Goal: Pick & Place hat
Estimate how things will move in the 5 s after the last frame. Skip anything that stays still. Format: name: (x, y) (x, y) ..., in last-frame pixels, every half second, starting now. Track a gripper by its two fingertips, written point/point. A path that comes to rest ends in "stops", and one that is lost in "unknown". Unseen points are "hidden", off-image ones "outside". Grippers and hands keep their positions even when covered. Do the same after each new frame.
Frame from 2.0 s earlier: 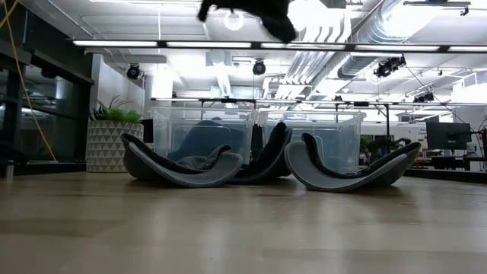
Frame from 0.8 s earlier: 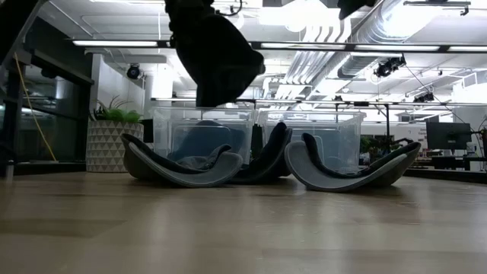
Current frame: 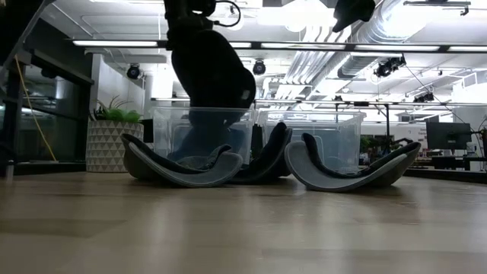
black cap: (213, 76) (213, 81) (204, 100) (201, 104) (199, 113) (200, 113) (201, 112) (201, 114) (202, 117) stops
robot's left gripper: (187, 71)/(187, 71) (189, 70)/(189, 70) (174, 90)/(174, 90) (170, 94)/(170, 94) (168, 103)/(168, 103) (170, 103)/(170, 103) (173, 102)/(173, 102) (176, 102)/(176, 102) (187, 84)/(187, 85) (187, 77)/(191, 79) (179, 44)/(185, 43)
robot's right gripper: (334, 20)/(334, 33) (333, 20)/(333, 32) (325, 15)/(326, 28) (319, 14)/(321, 26) (264, 26)/(267, 32) (227, 75)/(234, 74) (222, 76)/(228, 76) (222, 75)/(229, 75) (222, 76)/(229, 77) (220, 63)/(229, 66) (222, 70)/(226, 71)

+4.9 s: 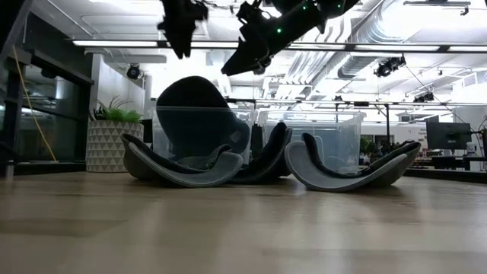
black cap: (200, 119) (200, 119) (200, 119) (200, 119) (198, 121) (198, 129) (199, 137) stops
robot's left gripper: (181, 57)/(187, 57) (178, 16)/(182, 11) (168, 18)/(172, 12) (144, 32)/(148, 25) (138, 33)/(142, 25) (137, 33)/(141, 25) (137, 33)/(141, 25) (136, 34)/(141, 25) (136, 33)/(140, 24) (154, 42)/(156, 32) (161, 61)/(161, 50)
robot's right gripper: (223, 72)/(227, 73) (213, 87)/(219, 86) (209, 90)/(216, 88) (209, 87)/(215, 86) (215, 85)/(216, 85) (227, 90)/(227, 90) (219, 109)/(221, 110) (214, 98)/(221, 101) (224, 59)/(233, 64) (263, 54)/(274, 61) (281, 91)/(296, 95)

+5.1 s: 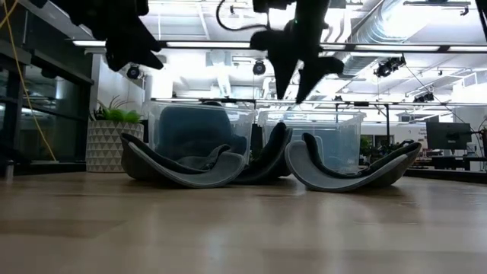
black cap: (257, 159) (257, 159) (257, 159) (257, 159) (262, 157) (272, 126) (284, 82) (292, 54) (290, 31) (288, 17) (284, 13)
gray cap: (181, 164) (181, 164) (181, 164) (181, 164) (161, 166) (154, 159) (155, 154) (165, 167) stops
gray cap: (352, 167) (352, 167) (352, 167) (352, 167) (361, 167) (366, 167) stops
robot's left gripper: (160, 62)/(160, 51) (159, 61)/(158, 49) (159, 61)/(158, 49) (159, 61)/(159, 49) (159, 61)/(159, 49) (159, 60)/(159, 48) (172, 44)/(173, 31) (176, 46)/(179, 33) (184, 45)/(188, 32) (205, 47)/(210, 34) (209, 41)/(213, 29)
robot's right gripper: (283, 99)/(299, 104) (279, 130)/(298, 136) (271, 138)/(290, 147) (276, 140)/(290, 146) (283, 143)/(283, 143) (292, 111)/(292, 111) (313, 67)/(313, 67) (320, 45)/(320, 45) (317, 25)/(317, 26) (315, 15)/(315, 15) (309, 11)/(309, 12)

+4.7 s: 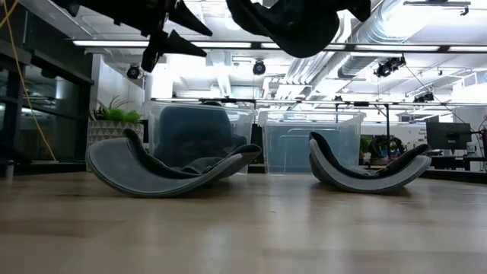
black cap: (287, 18) (282, 11) (279, 5) (278, 3) (272, 1) (258, 3) (253, 3) (247, 4) stops
robot's left gripper: (208, 49)/(213, 36) (212, 32)/(216, 18) (218, 14)/outside (220, 6)/outside (219, 6)/outside (218, 19)/outside (231, 10)/outside (234, 4)/outside outside outside (232, 0)/(232, 0)
robot's right gripper: (314, 16)/(314, 16) (304, 5)/(304, 5) (304, 6)/(304, 6) (304, 5)/(304, 5) outside outside outside outside outside outside outside

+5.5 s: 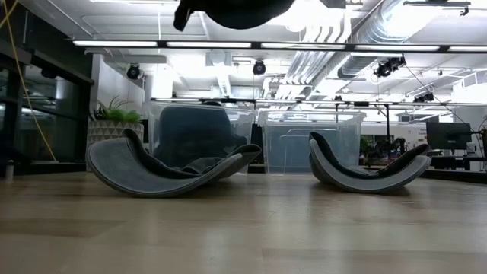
black cap: (247, 5) (253, 8) (254, 11) (248, 17) (243, 20) (240, 22) (241, 21) (243, 18) (243, 18) (250, 18) (263, 20)
robot's left gripper: (238, 8)/(238, 8) (234, 10)/(234, 10) (232, 20)/(232, 20) (229, 21)/(229, 21) (219, 24)/(219, 24) (214, 29)/(214, 29) (214, 27)/(214, 27) (216, 26)/(216, 26) (216, 26)/(216, 26) (218, 33)/(218, 28) (194, 38)/(193, 26)
robot's right gripper: outside outside outside outside/(266, 6) outside outside outside outside outside outside (240, 0)/(240, 2)

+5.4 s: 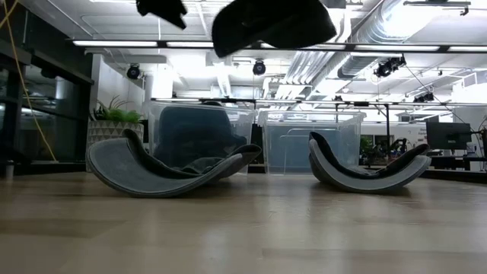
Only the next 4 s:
black cap: (272, 21) (277, 14) (282, 6) hidden hidden hidden hidden hidden hidden
robot's left gripper: (185, 27)/(187, 18) (190, 24)/(197, 17) outside outside outside outside outside outside outside

